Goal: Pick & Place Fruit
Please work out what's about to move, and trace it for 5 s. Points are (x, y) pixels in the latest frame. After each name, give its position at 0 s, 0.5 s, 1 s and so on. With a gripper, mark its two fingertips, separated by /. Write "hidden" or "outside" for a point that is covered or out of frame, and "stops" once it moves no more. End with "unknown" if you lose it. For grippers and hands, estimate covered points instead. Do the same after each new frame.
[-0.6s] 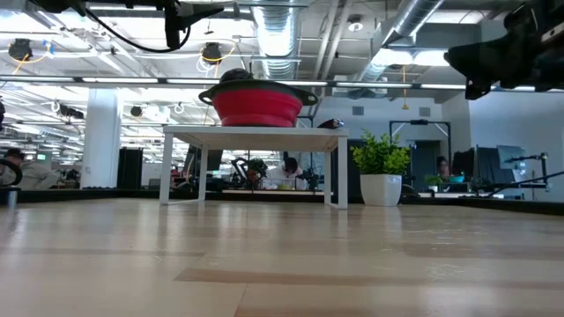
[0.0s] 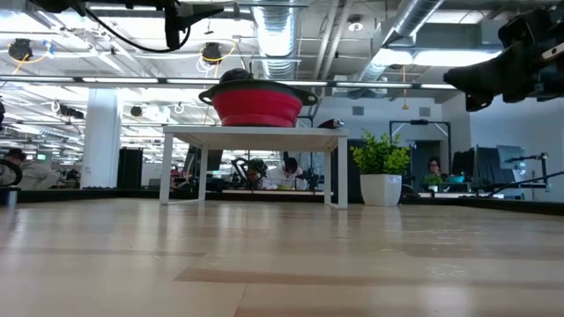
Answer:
robot's left gripper: (225, 7)/outside (225, 6)/outside (203, 1)/outside outside (146, 41)/(125, 22) (153, 83)/(139, 69) (149, 79)/(132, 64) (149, 76)/(133, 62) (143, 72)/(141, 71) stops

